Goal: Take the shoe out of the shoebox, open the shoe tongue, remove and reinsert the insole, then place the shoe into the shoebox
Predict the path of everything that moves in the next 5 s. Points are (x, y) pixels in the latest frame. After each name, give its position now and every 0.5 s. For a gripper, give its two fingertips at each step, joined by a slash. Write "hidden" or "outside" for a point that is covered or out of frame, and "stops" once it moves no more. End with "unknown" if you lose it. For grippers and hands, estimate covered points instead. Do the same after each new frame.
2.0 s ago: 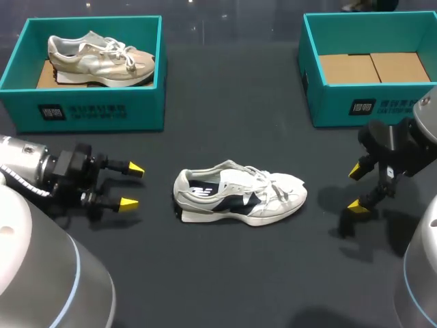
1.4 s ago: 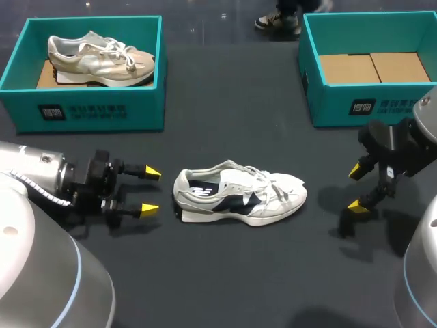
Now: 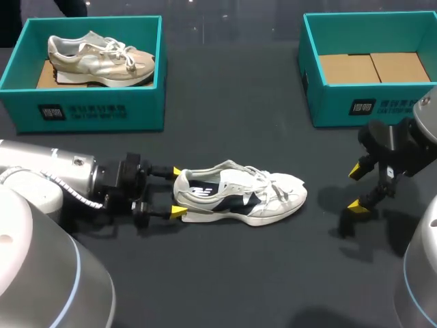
robot's left gripper: (187, 182)/(186, 210) (196, 184)/(195, 213) (200, 185)/(200, 211) stops
robot's right gripper: (351, 211)/(352, 182) (351, 211)/(352, 182) (351, 211)/(352, 182) (351, 211)/(352, 182) (341, 203)/(348, 178) (298, 187)/(323, 173) (266, 189)/(299, 177) (219, 180)/(259, 173) (209, 174)/(249, 168) (209, 180)/(247, 174) (214, 183)/(250, 176)

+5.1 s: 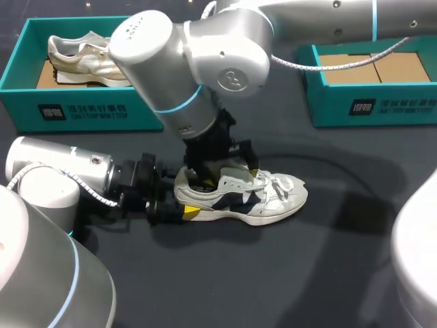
robot's right gripper: (216, 184)/(252, 176) (224, 188)/(259, 180) (242, 185)/(271, 177) (247, 188)/(266, 182) (260, 186)/(262, 185) (278, 180)/(279, 179) (292, 186)/(302, 183) (289, 193)/(313, 190) (285, 187)/(313, 184) (256, 163)/(285, 150) (217, 160)/(222, 154)

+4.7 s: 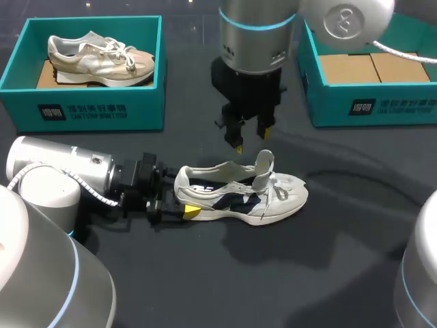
robot's right gripper: (237, 153)/(258, 140) (209, 168)/(209, 168) (207, 178)/(207, 178) (210, 182)/(210, 182) (212, 186)/(212, 186) (210, 185)/(210, 185) (221, 192)/(221, 192) (238, 196)/(238, 187) (240, 201)/(240, 188) (237, 205)/(237, 198) (236, 203)/(236, 199)

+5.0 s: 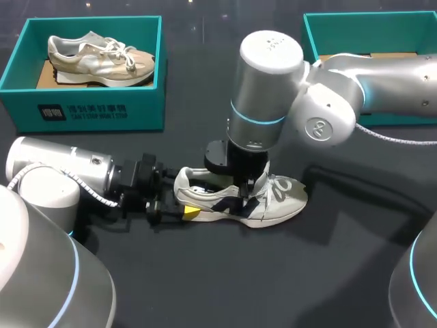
black insole with blue edge: (240, 197) (241, 195) (241, 195) (241, 195) (241, 195) (241, 195) (241, 195) (240, 196) (241, 194) (242, 192) (244, 188)
robot's right gripper: (236, 203)/(236, 199) (239, 194)/(239, 194) (244, 191)/(244, 191) (228, 181)/(228, 180) (233, 188)/(233, 187) (236, 194)/(236, 184) (236, 200)/(236, 193) (235, 202)/(235, 200) (235, 198)/(235, 196) (241, 192)/(241, 190) (248, 186)/(248, 184)

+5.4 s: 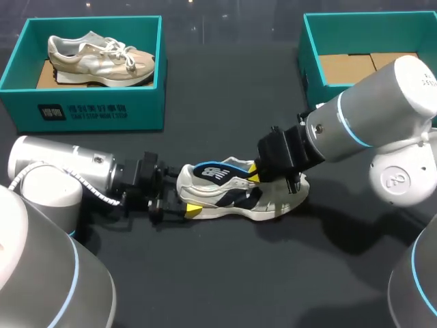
black insole with blue edge: (245, 184) (245, 186) (236, 178) (225, 177) (229, 179) stops
robot's right gripper: (251, 180)/(251, 178) (251, 182)/(251, 180) (239, 172)/(238, 170) (229, 172)/(227, 168) (229, 178)/(224, 164) (225, 177)/(219, 155) (215, 178)/(212, 150) (209, 173)/(213, 155) (206, 173)/(208, 166) (203, 181)/(204, 175) (208, 183)/(209, 178)

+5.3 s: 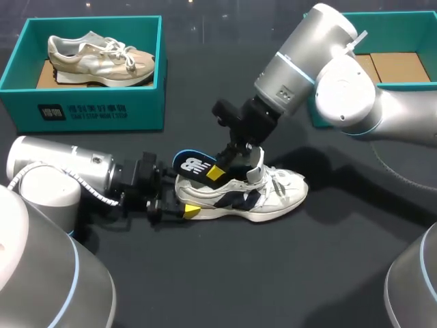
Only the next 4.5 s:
black insole with blue edge: (229, 179) (214, 166) (198, 154) (199, 149) (193, 114) (196, 101) (218, 106) (243, 114) (259, 124) (278, 138)
robot's right gripper: (209, 179)/(209, 178) (192, 169)/(192, 168) (179, 153)/(178, 152) (181, 144)/(180, 143) (169, 95)/(169, 94) (177, 90)/(177, 89) (211, 90)/(210, 89) (228, 94)/(228, 93) (245, 105)/(245, 104) (267, 123)/(267, 122)

